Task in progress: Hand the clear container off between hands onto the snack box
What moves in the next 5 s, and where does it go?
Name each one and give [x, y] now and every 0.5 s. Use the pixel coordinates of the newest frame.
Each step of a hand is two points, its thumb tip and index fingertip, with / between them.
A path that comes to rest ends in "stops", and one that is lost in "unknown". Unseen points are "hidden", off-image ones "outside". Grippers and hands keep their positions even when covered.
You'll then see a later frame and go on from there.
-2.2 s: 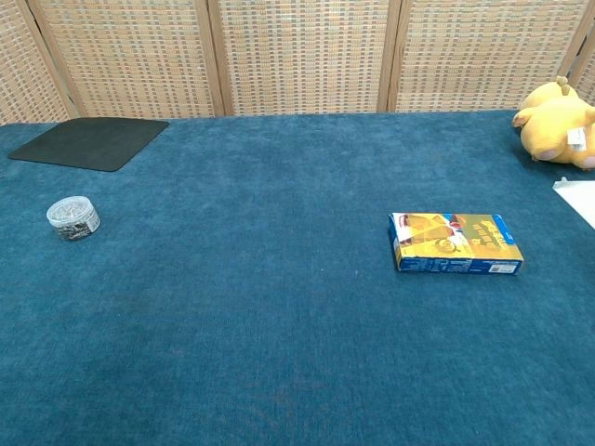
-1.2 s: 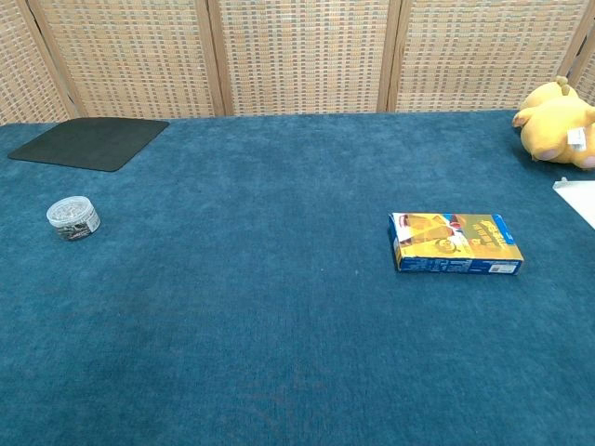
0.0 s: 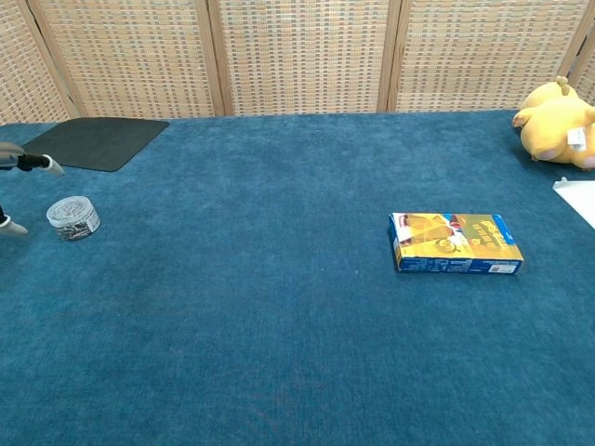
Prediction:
clear round container of paper clips: [73, 218] [73, 218] [73, 220] [91, 189] [172, 172] [251, 191] [306, 218] [321, 233] stops
left robot hand: [26, 232]/[62, 173] [52, 240]/[83, 193] [67, 237]/[91, 203] [87, 206]/[111, 173] [167, 188]/[191, 156] [246, 209]/[270, 176] [300, 234]/[324, 200] [316, 243]/[343, 195] [267, 213]/[295, 136] [113, 180]/[134, 88] [0, 190]/[10, 96]

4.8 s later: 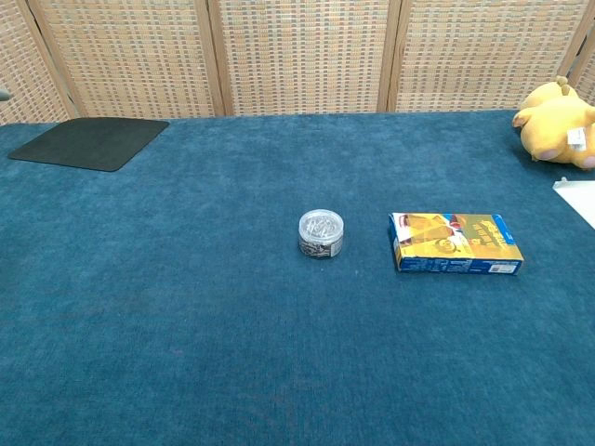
clear round container of paper clips: [321, 233] [321, 233] [321, 233] [321, 233] [321, 233] [321, 233] [321, 233] [322, 235] [326, 241] [327, 222] [367, 182]
right robot hand: outside [553, 187]/[511, 76] [463, 207]/[425, 117] [372, 231]/[341, 162] [343, 244]/[320, 183] [329, 249]/[308, 194] [325, 257]/[305, 204] [328, 263]/[311, 212] [329, 262]/[312, 220] [331, 244]/[314, 200] [370, 205]/[353, 162]

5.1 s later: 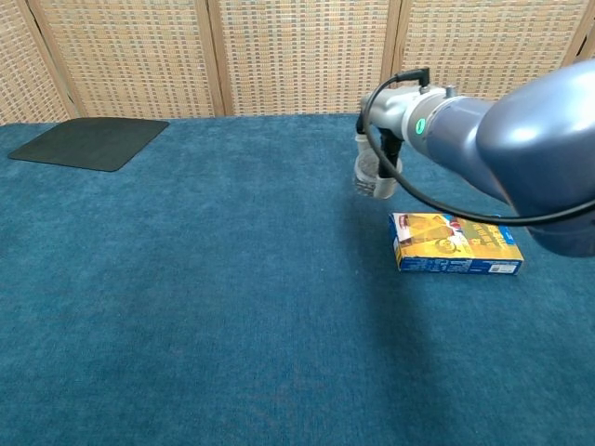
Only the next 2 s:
clear round container of paper clips: [377, 173] [422, 170] [438, 186] [438, 198] [438, 198]
right robot hand: [380, 196]/[363, 153] [422, 192]/[409, 151] [440, 203]/[427, 162] [446, 199]/[432, 149] [453, 183]/[434, 124]

